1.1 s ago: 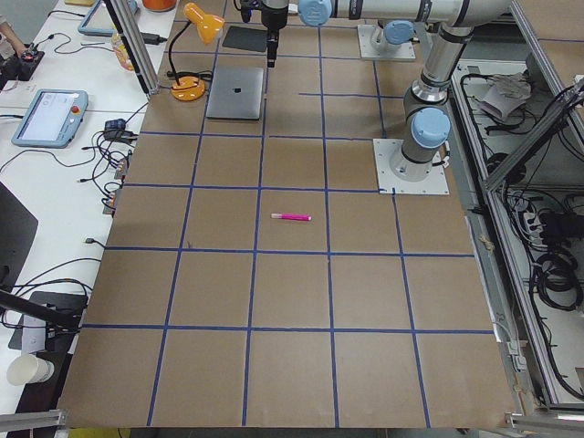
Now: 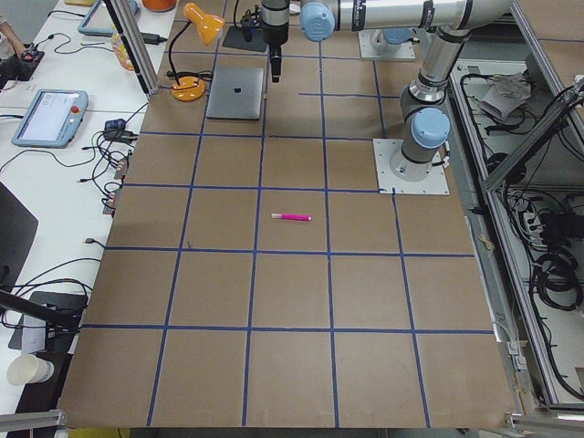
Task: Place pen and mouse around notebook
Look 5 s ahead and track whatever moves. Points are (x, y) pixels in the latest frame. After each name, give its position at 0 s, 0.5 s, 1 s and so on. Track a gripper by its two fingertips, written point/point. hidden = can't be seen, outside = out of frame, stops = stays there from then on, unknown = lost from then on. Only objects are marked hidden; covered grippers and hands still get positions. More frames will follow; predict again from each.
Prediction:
pink pen: (291, 217) (291, 217) (291, 217) (291, 217) (291, 217) (289, 209) (285, 190) (281, 172) (280, 135) (283, 112) (287, 99)
right gripper: (276, 82)/(276, 76) (282, 132)/(282, 124) (289, 181)/(289, 172) (293, 217)/(293, 207) (291, 222)/(291, 211) (289, 216)/(288, 206) (286, 196)/(284, 187) (283, 175)/(279, 169) (283, 136)/(278, 133) (286, 111)/(279, 109) (290, 96)/(282, 95)

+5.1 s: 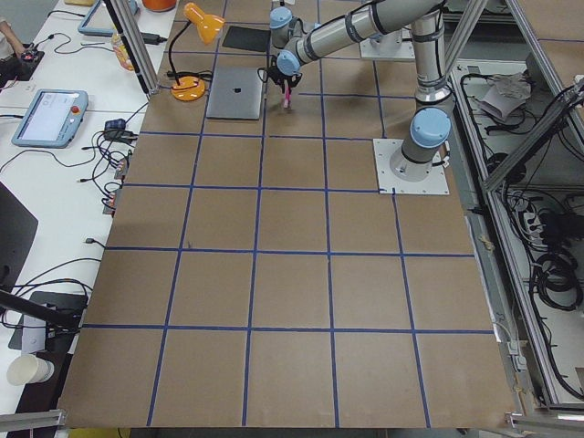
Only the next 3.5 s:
white computer mouse: hidden hidden (250, 16) (246, 25) (243, 33) stops
right gripper: (291, 93)/(283, 92) (289, 81)/(284, 79) (287, 71)/(284, 67) (280, 67)/(279, 63) stops
left gripper: outside outside (247, 20)/(248, 13) (242, 29)/(243, 22) (239, 34)/(240, 27) (239, 30)/(239, 22) outside outside

